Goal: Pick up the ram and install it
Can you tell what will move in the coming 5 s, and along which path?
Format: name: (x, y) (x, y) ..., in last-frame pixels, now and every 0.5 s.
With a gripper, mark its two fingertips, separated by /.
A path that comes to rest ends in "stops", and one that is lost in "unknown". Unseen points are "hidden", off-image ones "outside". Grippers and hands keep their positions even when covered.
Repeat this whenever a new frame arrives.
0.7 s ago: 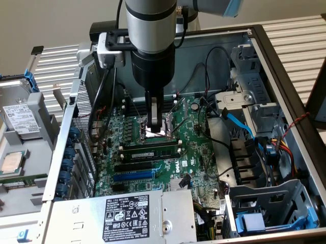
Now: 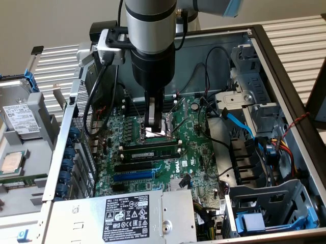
black robot gripper: (157, 132)/(157, 130) (158, 132)/(158, 130) (158, 132)/(159, 130) (159, 132)/(161, 131) (160, 132)/(161, 131) (160, 132)/(162, 131) (161, 133)/(163, 131) (162, 133)/(164, 132) (162, 134)/(165, 132) stops

